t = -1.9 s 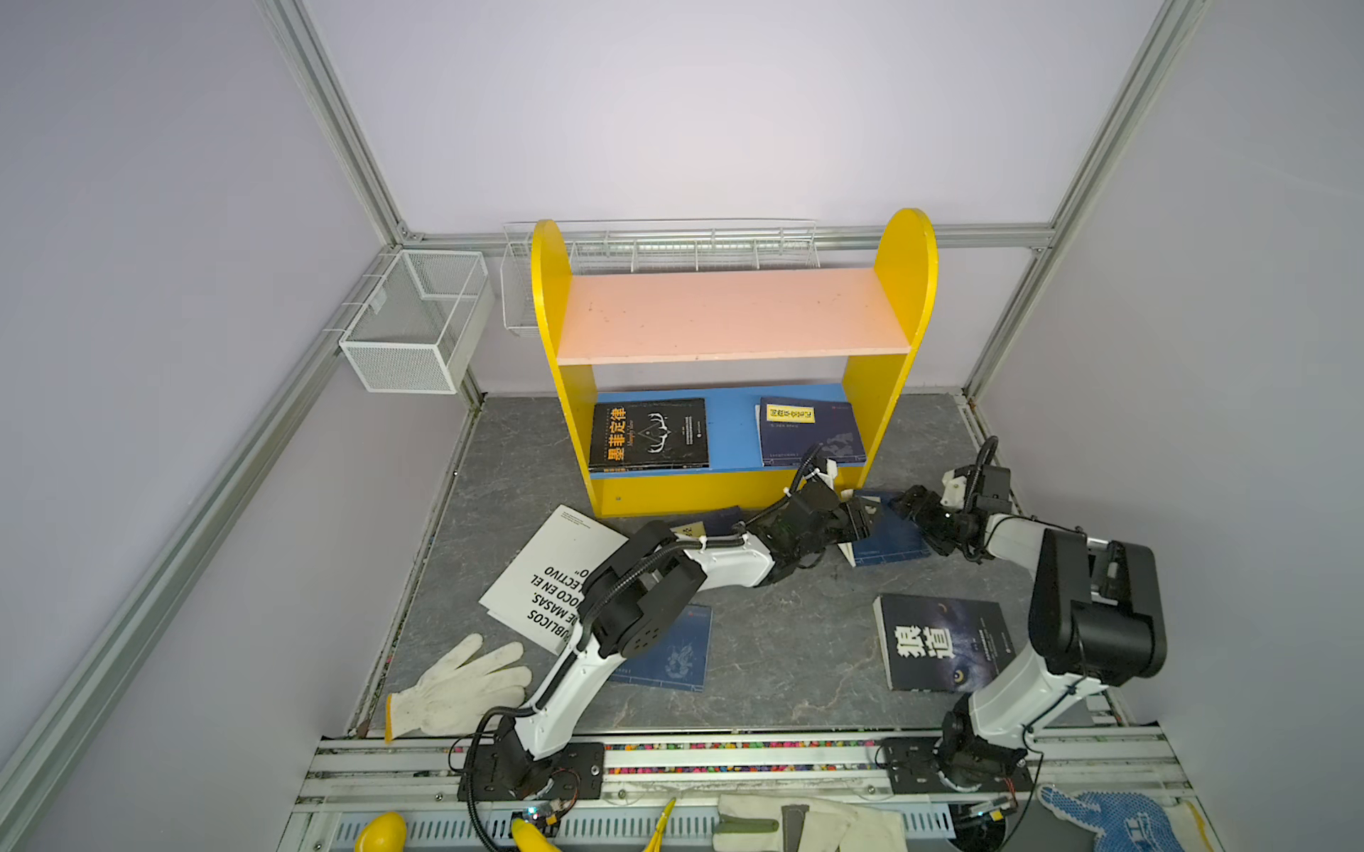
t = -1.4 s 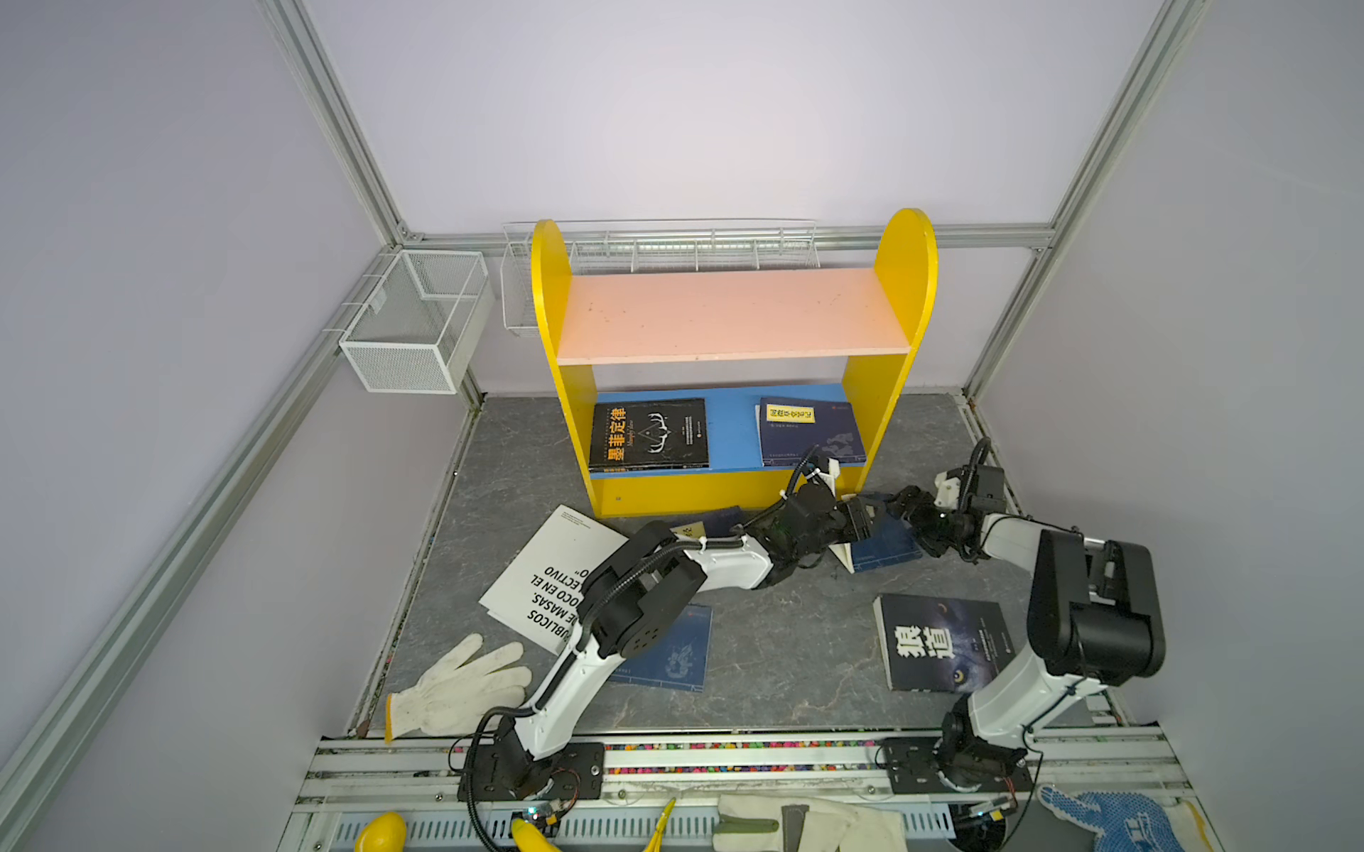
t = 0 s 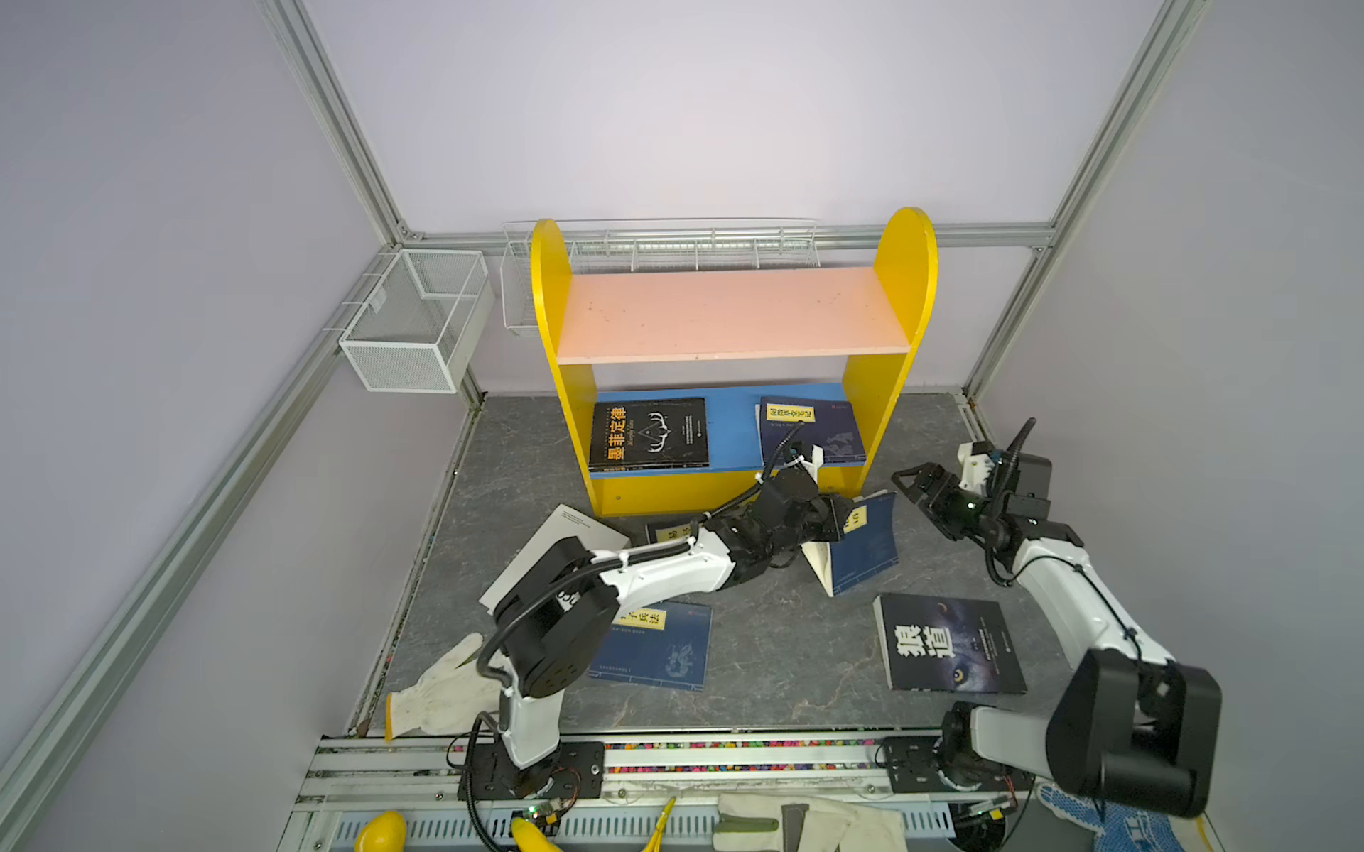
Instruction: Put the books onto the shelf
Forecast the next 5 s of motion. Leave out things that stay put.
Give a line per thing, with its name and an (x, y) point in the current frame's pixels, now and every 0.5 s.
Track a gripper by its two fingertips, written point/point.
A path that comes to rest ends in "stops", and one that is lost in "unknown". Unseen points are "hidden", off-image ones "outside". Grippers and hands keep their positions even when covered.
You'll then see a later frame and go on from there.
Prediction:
blue book with short yellow label: (855, 543) (827, 501) (846, 475) (859, 471) (864, 464) (866, 456) (868, 450) (854, 448) (816, 449) (806, 439) (813, 416)
robot's left gripper: (850, 507)/(853, 506) (811, 458)/(815, 459) (813, 431)/(815, 432) (821, 426)/(824, 427) (822, 419)/(824, 419) (733, 410)/(759, 411) (776, 487)/(806, 480) (825, 469)/(828, 464) (797, 467)/(800, 466) (759, 449)/(762, 448) (781, 420)/(783, 419)
robot's right gripper: (893, 477)/(919, 504) (914, 471)/(930, 482) (908, 486)/(915, 487) (907, 472)/(907, 473) (906, 475)/(906, 476) (907, 469)/(908, 470) (906, 464)/(906, 465) (908, 461)/(908, 463) (900, 461)/(916, 482) stops

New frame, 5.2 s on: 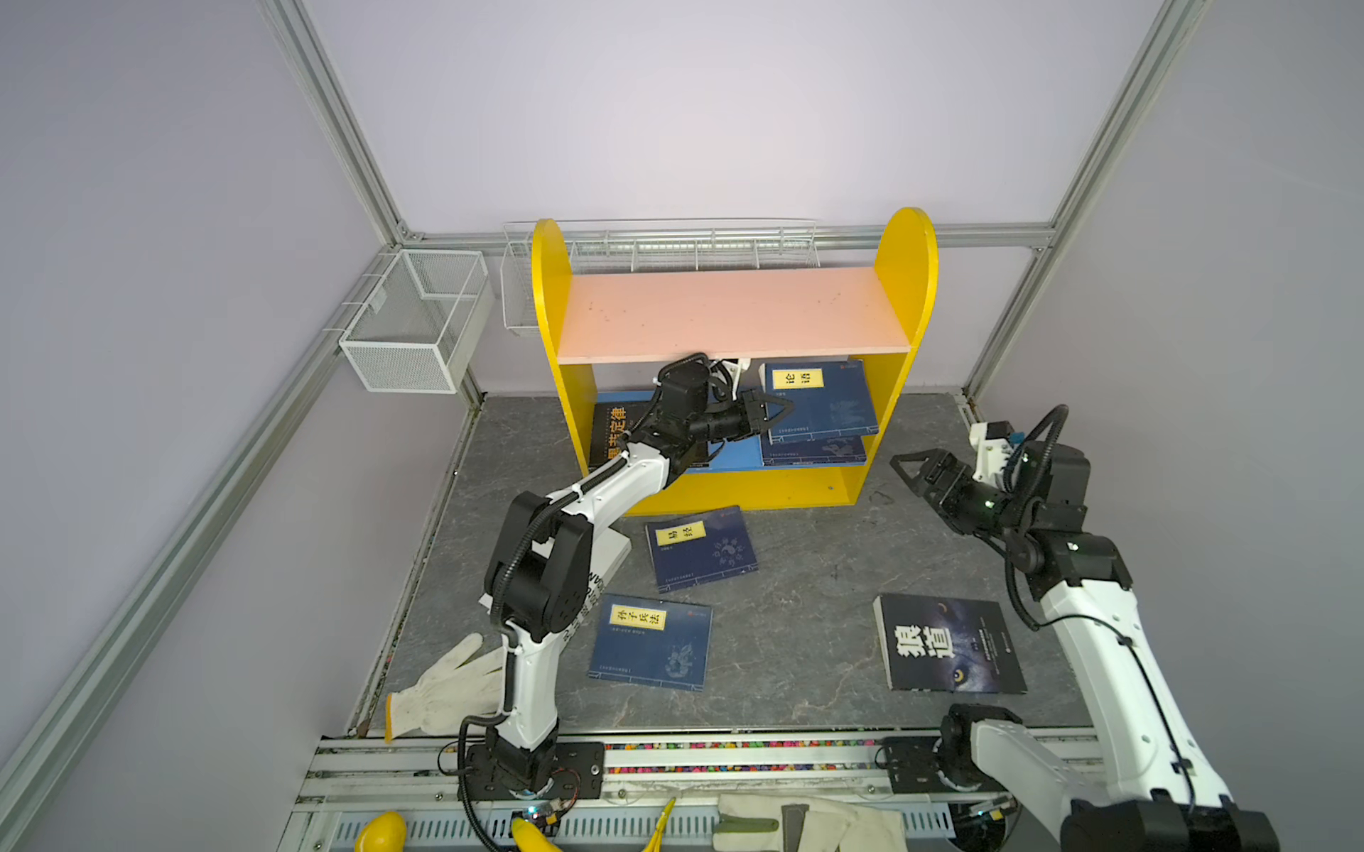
blue book with short yellow label: (818, 400) (810, 417) (812, 420) (812, 423) stops
robot's left gripper: (789, 409)/(792, 408) (782, 424)/(784, 422) (784, 425)/(787, 423) (785, 428)/(788, 426) (784, 433)/(786, 431) (782, 435)/(785, 432) (762, 433)/(785, 420) (737, 441)/(769, 434) (738, 462)/(770, 470) (748, 458)/(776, 468) (759, 457)/(779, 466)
robot's right gripper: (893, 461)/(922, 489) (894, 458)/(928, 485) (887, 454)/(921, 478) (865, 445)/(903, 466) (858, 439)/(899, 459) (850, 439)/(895, 458) stops

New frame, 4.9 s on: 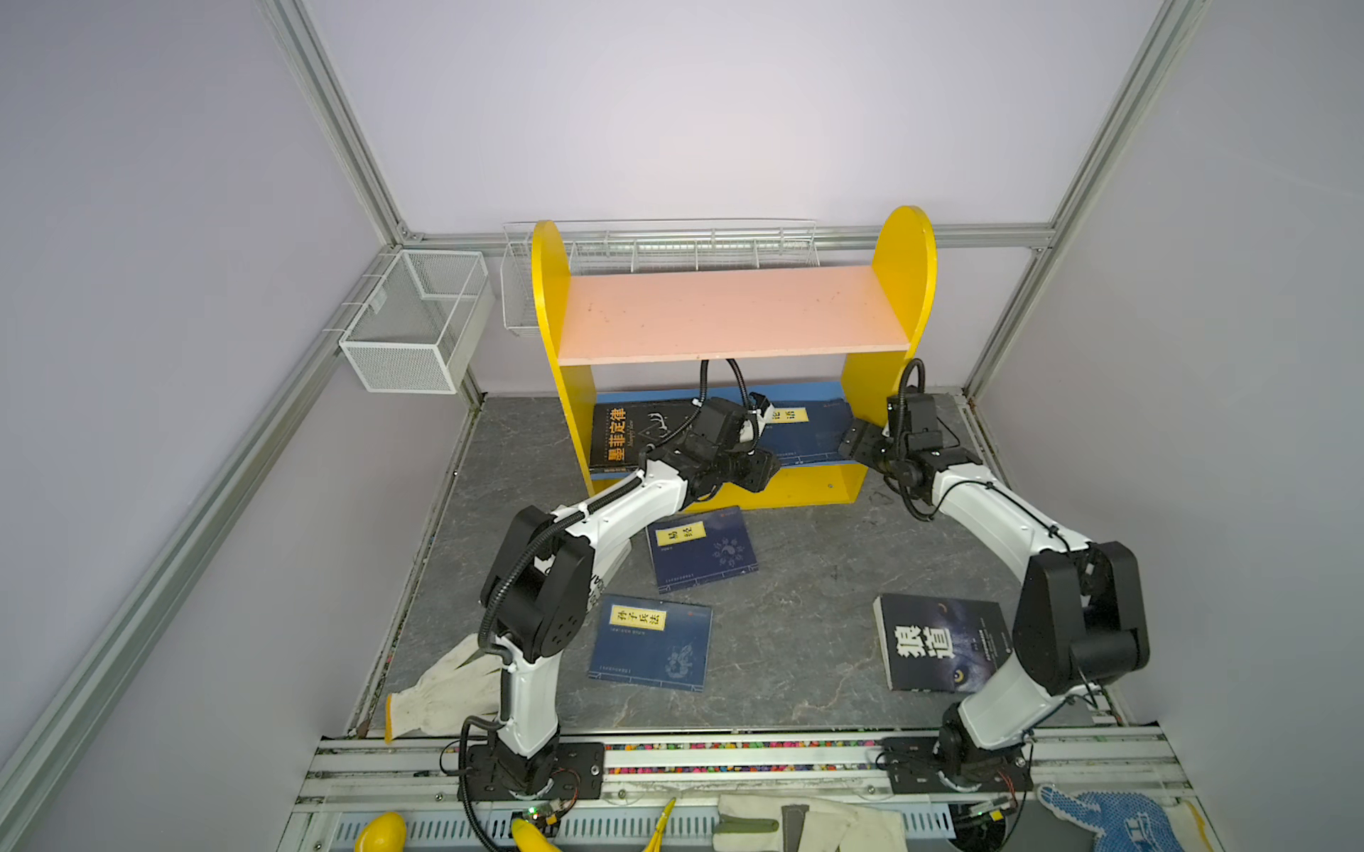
blue book with long yellow label: (650, 643) (650, 643) (650, 643) (650, 643) (650, 643) (650, 643) (655, 639) (669, 628) (671, 613) (693, 607) (713, 580)
robot's left gripper: (759, 457)/(781, 466) (765, 455)/(779, 462) (757, 453)/(790, 469) (734, 463)/(773, 481) (633, 560)/(676, 558) (585, 636)/(627, 616) (599, 648)/(636, 624) (613, 637)/(647, 613) (620, 632)/(652, 608) (622, 631)/(657, 606) (658, 634)/(681, 602)
robot's right gripper: (844, 436)/(888, 456) (843, 437)/(887, 456) (843, 438)/(886, 457) (865, 425)/(908, 441) (815, 531)/(854, 546) (720, 604)/(763, 611) (683, 622)/(714, 626) (694, 617)/(718, 619) (694, 597)/(706, 597) (719, 589)/(728, 588) (733, 566)/(742, 568)

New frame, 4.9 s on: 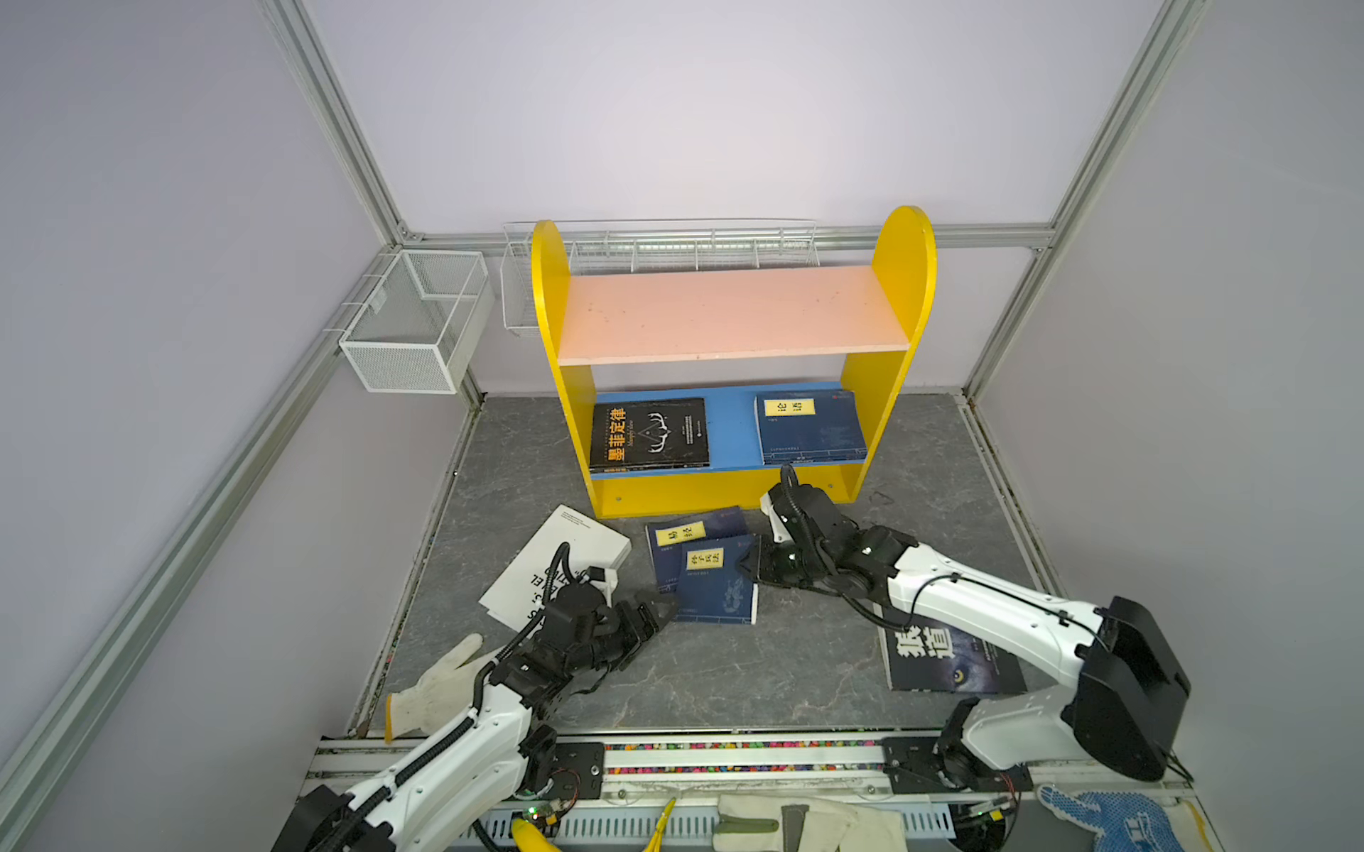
blue book with long yellow label: (714, 579) (708, 581) (706, 569) (701, 555) (701, 530) (704, 511) (708, 490) (712, 479) (714, 477) (717, 475) (727, 473)
robot's left gripper: (652, 633)/(678, 604) (681, 629)/(698, 595) (679, 605)/(690, 577) (690, 559)/(692, 550) (699, 528)/(699, 525) (699, 510)/(698, 508) (702, 492)/(701, 489) (705, 478)/(704, 475) stops
robot's right gripper: (736, 564)/(745, 566) (729, 568)/(738, 571) (731, 563)/(739, 567) (726, 564)/(735, 568) (711, 556)/(745, 574) (723, 541)/(736, 551) (746, 513)/(757, 519) (727, 513)/(736, 517) (753, 493)/(759, 495) (747, 478)/(755, 480) (735, 468)/(742, 471)

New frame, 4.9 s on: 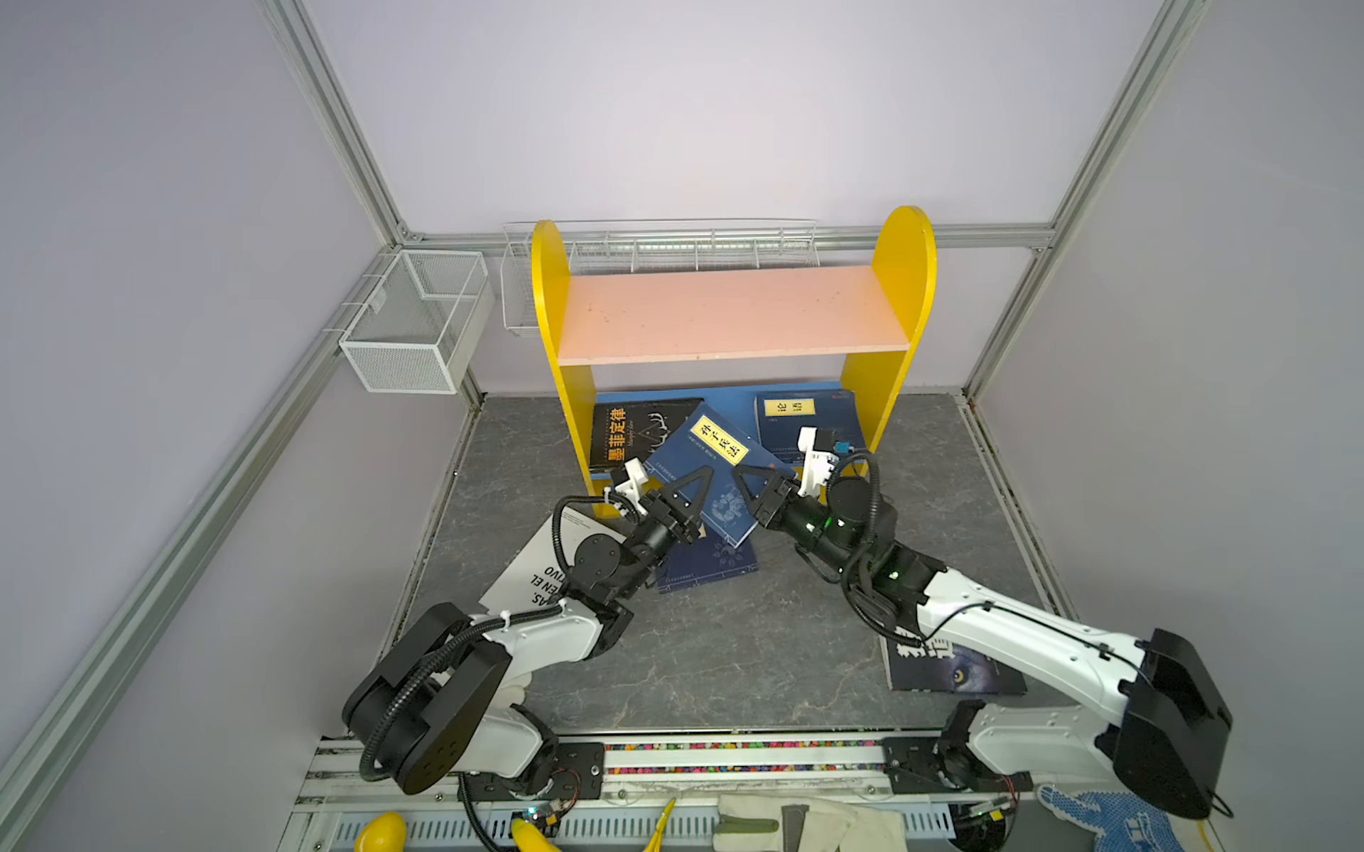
blue book with long yellow label: (718, 475) (761, 466) (806, 484) (809, 507) (800, 508) (791, 485) (801, 435) (817, 397) (824, 393) (810, 399) (801, 403)
robot's left gripper: (713, 475)/(712, 473) (723, 486)/(716, 470) (728, 489)/(732, 478) (715, 517)/(737, 517) (734, 518)/(741, 520) (734, 508)/(736, 508) (765, 434)/(767, 433) (777, 406)/(779, 405) (787, 403)/(790, 401) (773, 409)/(775, 408) (761, 414)/(763, 412)
robot's right gripper: (734, 469)/(744, 472) (775, 458)/(779, 460) (834, 472)/(835, 475) (828, 484)/(828, 485) (812, 491)/(812, 492) (803, 473)/(815, 483) (842, 470)/(876, 486) (885, 460)/(929, 481) (876, 434)/(920, 451) (877, 413)/(919, 431) (873, 389)/(917, 404)

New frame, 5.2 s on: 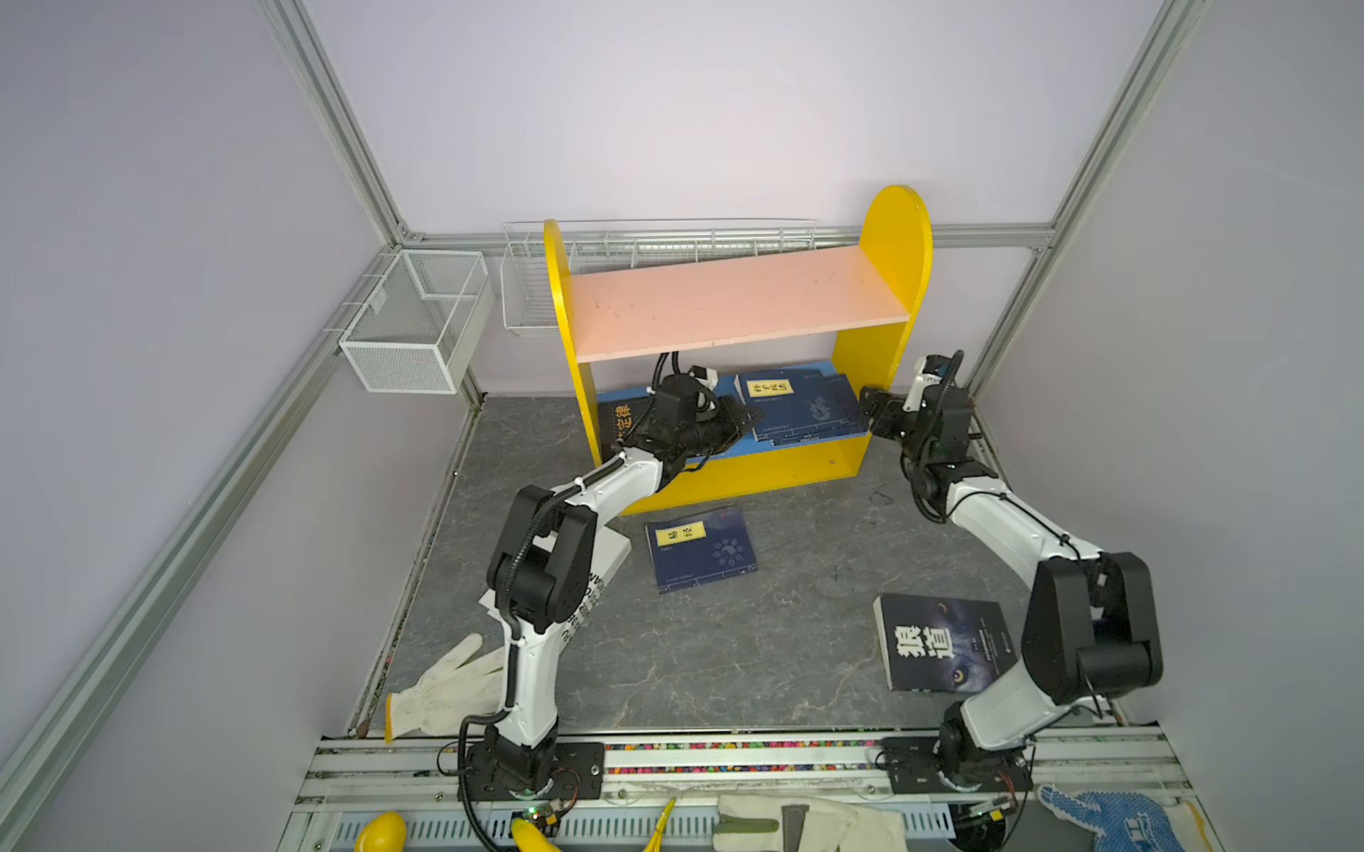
robot's left gripper: (760, 417)/(762, 415) (762, 416)/(764, 414) (770, 415)/(771, 413) (773, 424)/(775, 422) (783, 426)/(785, 424) (782, 428)/(784, 426) (782, 427)/(785, 425) (781, 429)/(784, 427) (777, 435)/(796, 423) (760, 437)/(787, 422) (723, 460)/(757, 449)
robot's right gripper: (864, 389)/(909, 401) (872, 387)/(883, 389) (875, 405)/(885, 406) (872, 416)/(893, 420) (860, 416)/(898, 426) (859, 414)/(896, 424) (858, 413)/(894, 425) (858, 410)/(894, 425) (859, 413)/(895, 427) (857, 426)/(893, 440) (857, 426)/(902, 441)

